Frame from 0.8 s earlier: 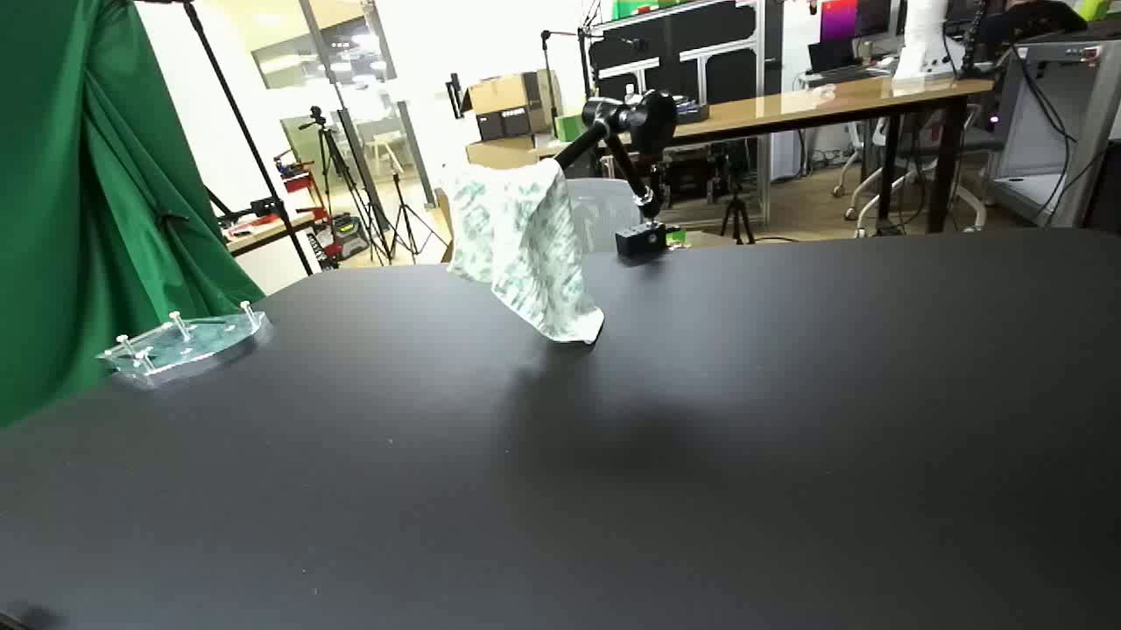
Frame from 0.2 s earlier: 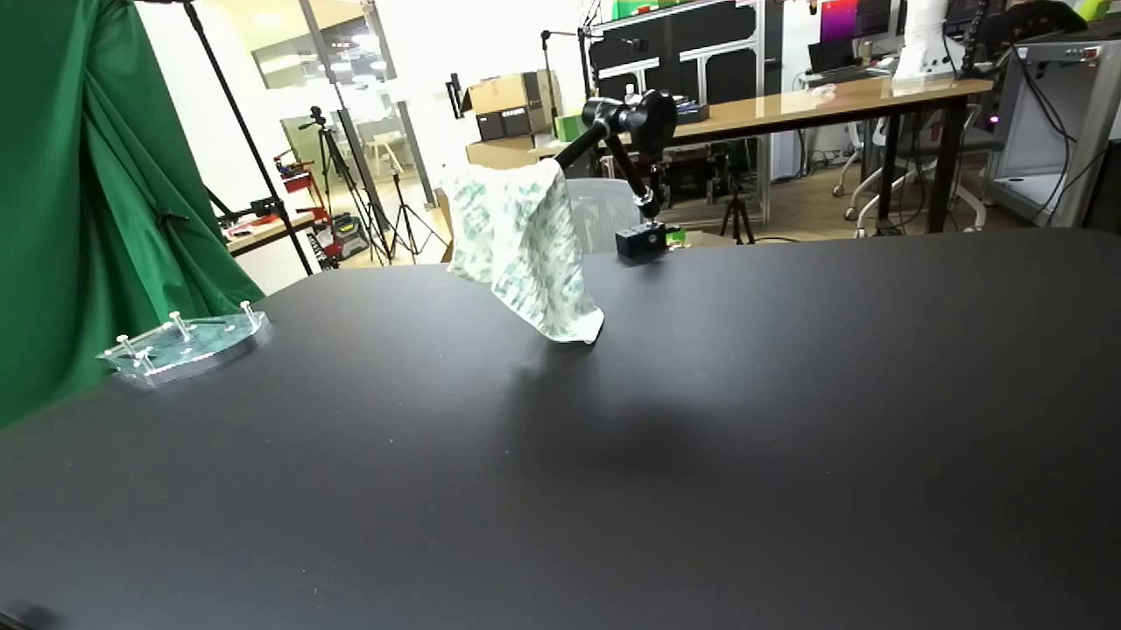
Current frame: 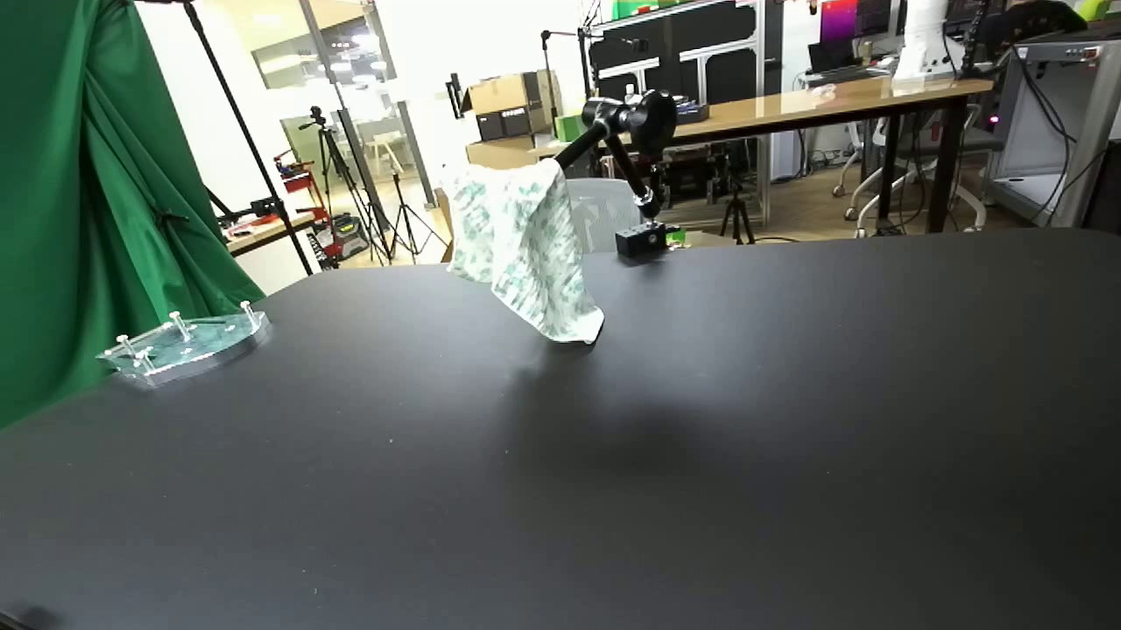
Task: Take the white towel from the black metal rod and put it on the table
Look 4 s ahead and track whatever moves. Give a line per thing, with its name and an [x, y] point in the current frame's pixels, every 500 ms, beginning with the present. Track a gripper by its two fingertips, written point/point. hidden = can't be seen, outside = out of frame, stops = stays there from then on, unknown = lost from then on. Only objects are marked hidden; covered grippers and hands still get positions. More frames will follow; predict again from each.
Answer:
white towel with green pattern: [524, 245] [524, 245] [524, 245] [524, 245] [524, 245] [525, 246] [519, 247] [467, 280] [401, 359]
black robot gripper: outside outside [464, 124]/[576, 82] [444, 143]/[540, 118] [428, 162]/[505, 153] [440, 172]/[485, 173] [435, 182]/[455, 188] [367, 231]/[377, 231] [327, 307]/[337, 304]

